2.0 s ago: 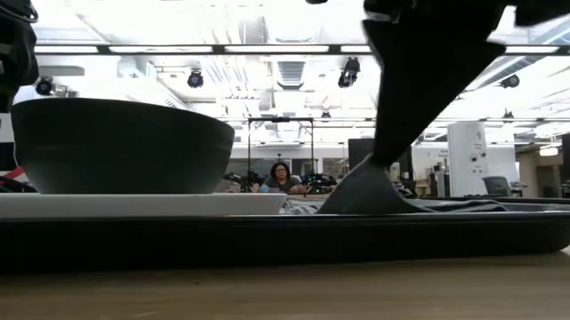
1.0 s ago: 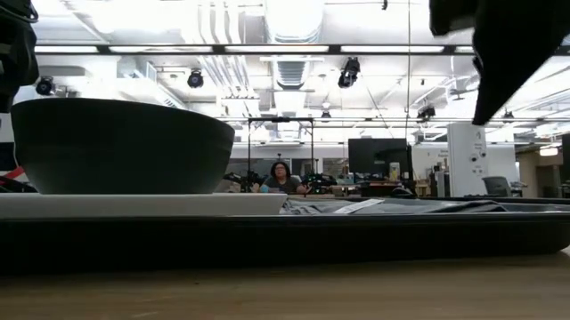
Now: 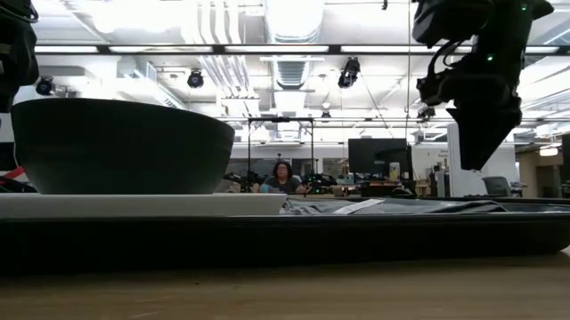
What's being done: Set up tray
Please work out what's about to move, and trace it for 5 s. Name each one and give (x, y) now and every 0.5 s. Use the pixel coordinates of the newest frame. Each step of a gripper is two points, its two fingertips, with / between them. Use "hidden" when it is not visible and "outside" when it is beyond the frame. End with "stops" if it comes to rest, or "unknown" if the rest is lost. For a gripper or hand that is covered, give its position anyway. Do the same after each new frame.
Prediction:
white-handled knife: hidden hidden hidden hidden hidden hidden hidden hidden hidden (436, 151) (377, 147)
robot's right gripper: (466, 170)/(474, 171) (459, 172)/(469, 173) (470, 184)/(480, 185) (479, 203)/(488, 204) (487, 234)/(492, 230) (484, 225)/(486, 224) (486, 224)/(486, 223) (477, 202)/(477, 202) (459, 169)/(459, 169) (406, 164)/(407, 164) (347, 168)/(348, 168)

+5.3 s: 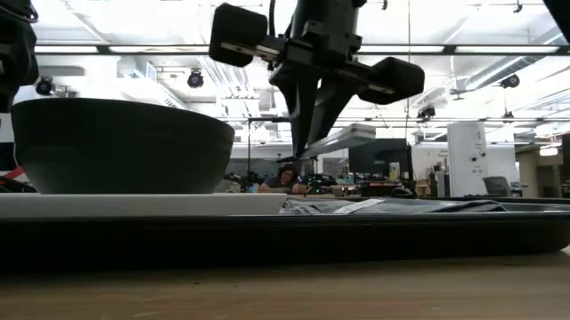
gray cloth napkin: (392, 207) (392, 207) (392, 207) (388, 207) (383, 208) (379, 208) stops
white-handled knife: (333, 143) (366, 186) (365, 205) (354, 208) (342, 209) (330, 210) stops
dark green bowl: (122, 148) (122, 148) (122, 148) (117, 148) (111, 148) (105, 148) stops
robot's right gripper: (308, 159)/(309, 159) (333, 197)/(334, 197) (339, 206)/(340, 206) (329, 220)/(330, 220) (310, 226)/(340, 225) (301, 206)/(340, 205) (296, 174)/(331, 174) (349, 139)/(369, 133) (408, 135)/(422, 129) (442, 151)/(452, 151) (466, 178)/(471, 177)

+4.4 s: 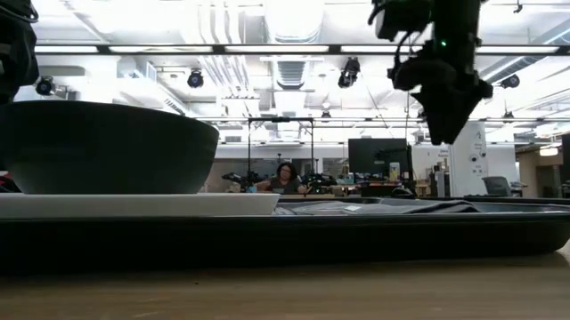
white-handled fork: hidden hidden hidden hidden hidden hidden hidden hidden (451, 200) (444, 184) (438, 168)
robot's right gripper: (437, 145)/(447, 144) (470, 175)/(476, 174) (464, 185)/(467, 184) (472, 203)/(476, 202) (475, 225)/(477, 223) (462, 218)/(462, 218) (462, 218)/(462, 218) (462, 218)/(462, 217) (441, 206)/(441, 206) (441, 202)/(442, 202) (425, 178)/(425, 178)

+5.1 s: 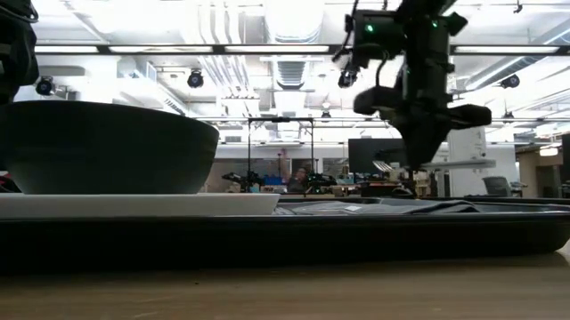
white-handled fork: (436, 165) (407, 161) (384, 160) (368, 164) (352, 167) (343, 188) (340, 198) (343, 200) (343, 207) stops
robot's right gripper: (420, 173)/(421, 173) (384, 168)/(385, 168) (367, 172)/(368, 172) (354, 170)/(355, 170) (326, 169)/(327, 170) (320, 200)/(321, 200) (332, 199)/(333, 199) (328, 199)/(330, 199) (319, 198)/(338, 201) (318, 192)/(334, 195) (387, 137)/(400, 134)

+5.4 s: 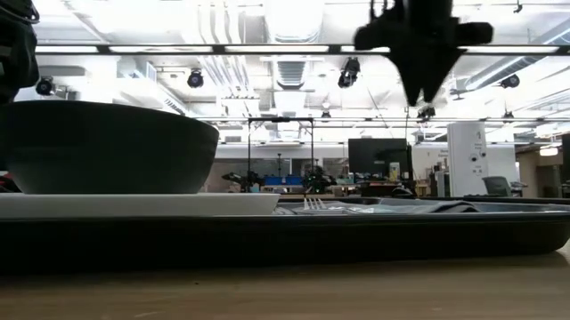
teal-handled spoon: hidden hidden hidden hidden hidden hidden hidden hidden (469, 196) (475, 183) (453, 168)
robot's right gripper: (412, 105)/(424, 103) (446, 130)/(457, 128) (459, 144)/(471, 142) (465, 172)/(475, 169) (477, 199)/(487, 197) (482, 213)/(491, 212) (487, 218)/(489, 218) (480, 215)/(482, 215) (464, 207)/(467, 207) (462, 189)/(466, 190) (446, 177)/(451, 178)

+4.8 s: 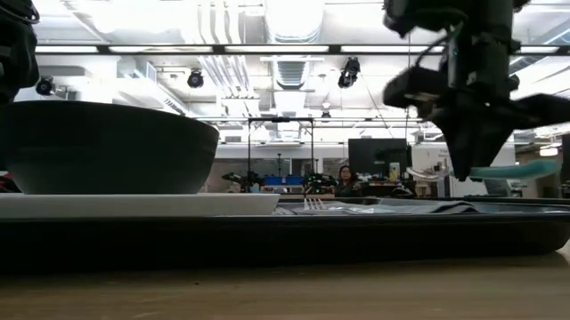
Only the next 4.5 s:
teal-handled spoon: (484, 172) (406, 164) (374, 181) (372, 207) stops
robot's right gripper: (467, 183)/(472, 183) (393, 175)/(399, 175) (360, 190)/(366, 191) (349, 190)/(373, 192) (333, 176)/(366, 181) (277, 118)/(307, 131) (225, 85)/(236, 93) (219, 85)/(225, 90) (241, 127)/(243, 126) (284, 113)/(283, 117)

